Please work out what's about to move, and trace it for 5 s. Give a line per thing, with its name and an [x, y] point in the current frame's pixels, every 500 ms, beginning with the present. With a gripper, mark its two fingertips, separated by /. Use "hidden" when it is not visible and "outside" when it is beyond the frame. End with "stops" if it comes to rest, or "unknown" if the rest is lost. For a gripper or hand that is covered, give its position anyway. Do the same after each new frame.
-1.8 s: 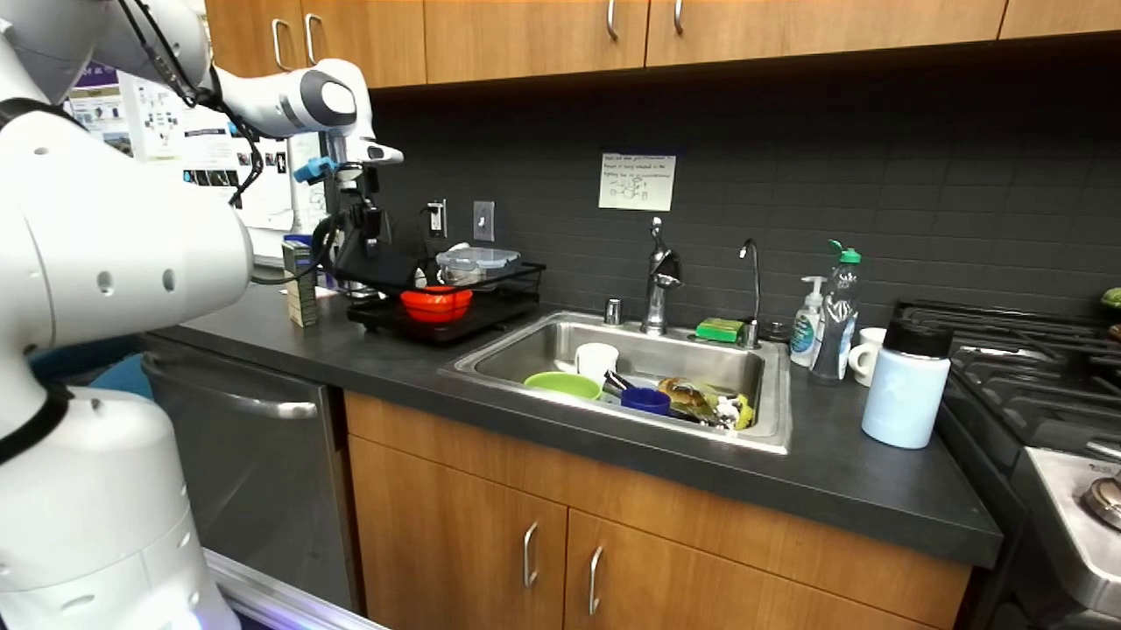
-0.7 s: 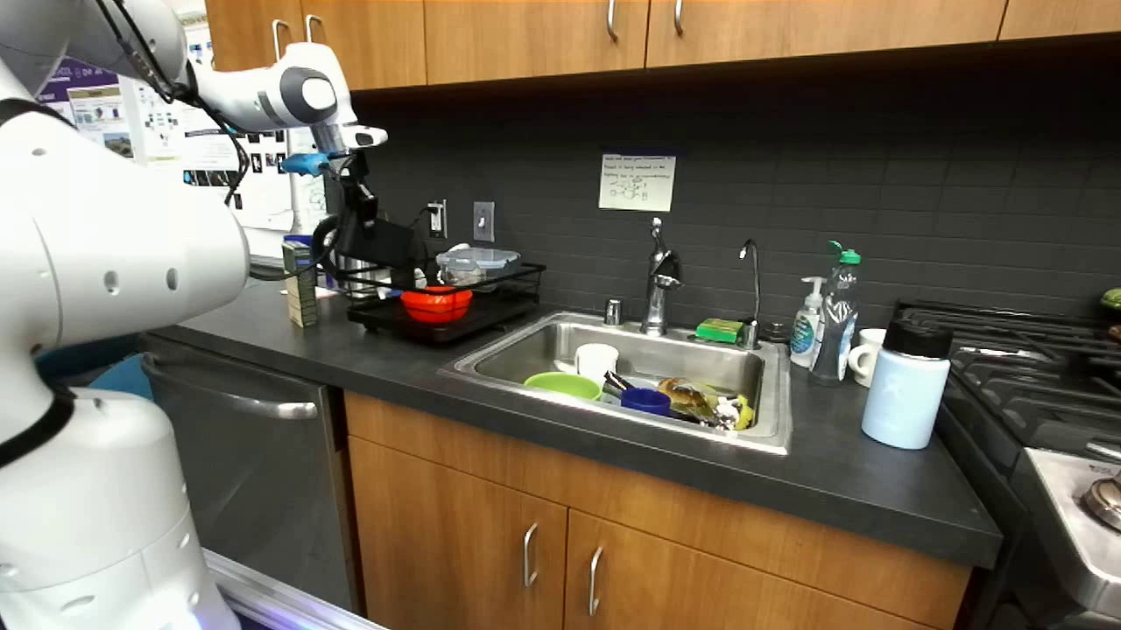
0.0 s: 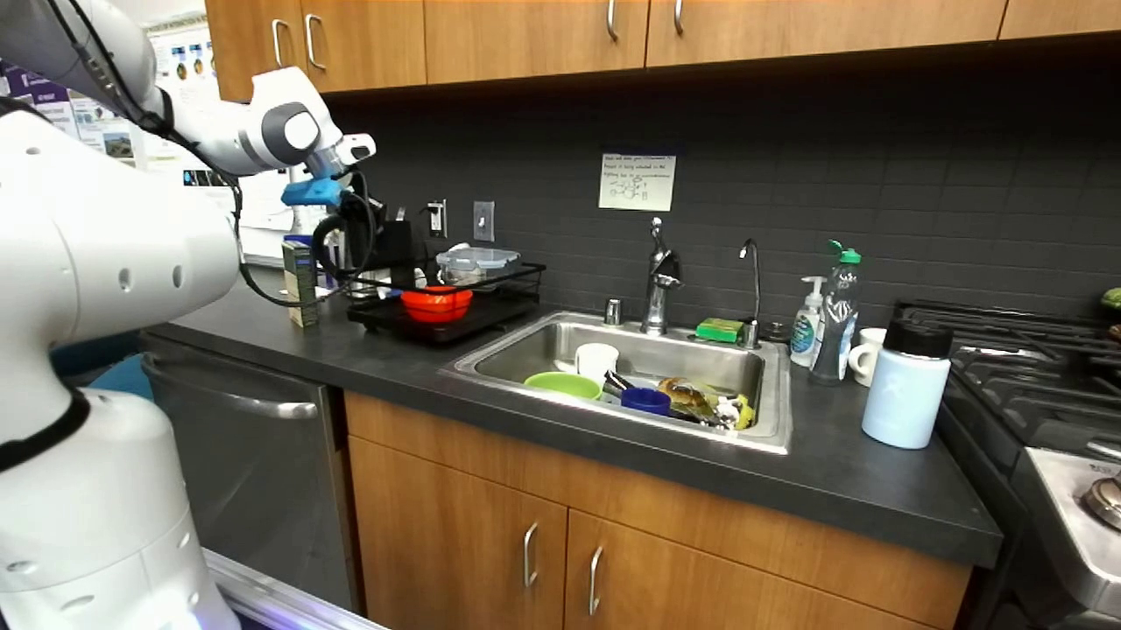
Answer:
black utensil holder: [380, 245] [376, 245] [373, 241] [376, 238] [379, 236] [382, 233] [384, 241] [379, 250] [378, 256] [381, 262] [384, 268]
gripper: [381, 243]/[380, 243] [380, 247]/[379, 247] [376, 244]/[375, 244] [369, 244]/[368, 244] [370, 243]/[369, 243] [385, 233]/[385, 233] [387, 244]/[386, 244] [378, 253]/[377, 253] [372, 258]/[371, 258] [378, 268]/[377, 268] [385, 268]/[384, 269]

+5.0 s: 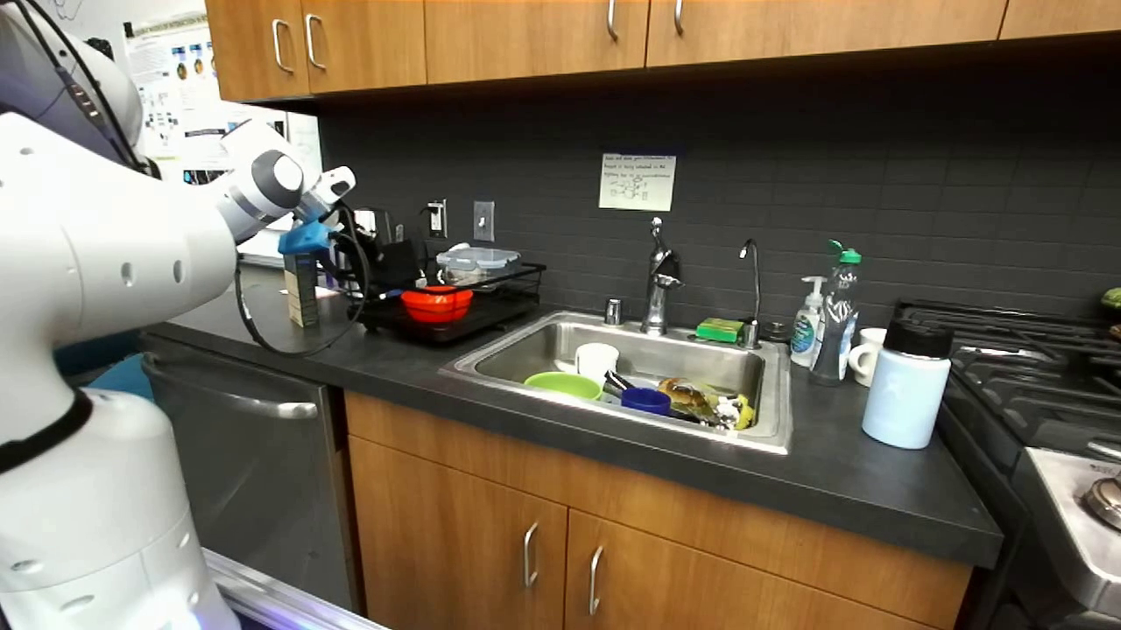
gripper: [385, 268]/[384, 269] [388, 266]/[387, 266] [391, 272]/[391, 272] [395, 271]/[395, 271] [400, 270]/[399, 270] [403, 270]/[401, 271] [420, 266]/[403, 274] [433, 259]/[403, 274] [434, 259]/[405, 274] [431, 258]/[401, 272] [429, 243]/[399, 257]

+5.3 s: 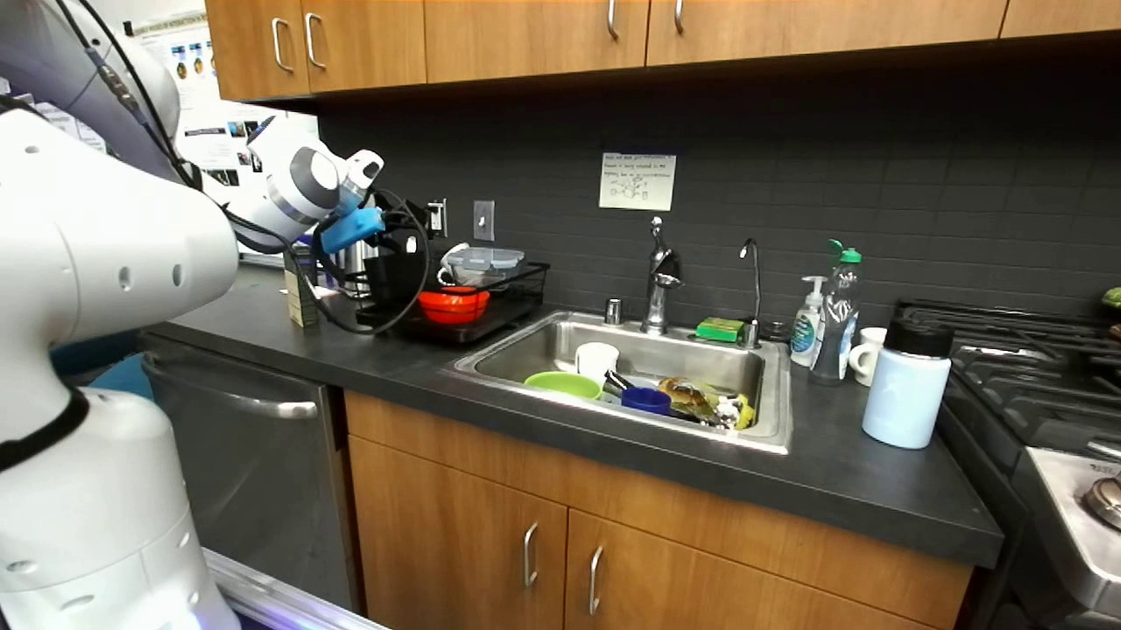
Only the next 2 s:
gripper: [430, 238]/[401, 251] [430, 218]/[400, 232] [420, 205]/[386, 225] [415, 216]/[376, 234] [422, 177]/[382, 194]

